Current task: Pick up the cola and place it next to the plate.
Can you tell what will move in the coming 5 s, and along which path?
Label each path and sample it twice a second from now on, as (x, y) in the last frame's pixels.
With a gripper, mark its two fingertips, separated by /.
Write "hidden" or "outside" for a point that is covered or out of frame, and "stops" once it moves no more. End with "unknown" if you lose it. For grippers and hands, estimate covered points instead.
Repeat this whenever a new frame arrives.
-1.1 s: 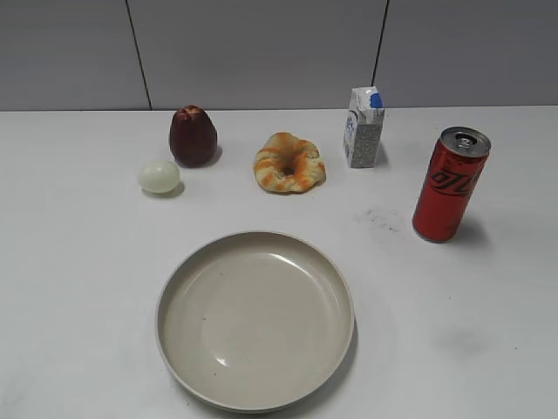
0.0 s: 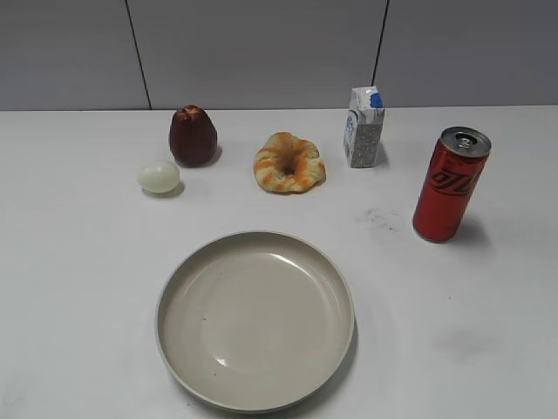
red cola can: (451, 184) (451, 184) (452, 185) (455, 186) (433, 176) (334, 137) (280, 171) (274, 176) stops
black robot gripper: outside outside (439, 128)/(499, 116) (436, 164)/(493, 150) (413, 159)/(470, 145) (312, 121)/(365, 107) (256, 161)/(306, 141) (270, 129)/(325, 111) (319, 46)/(384, 31) outside outside

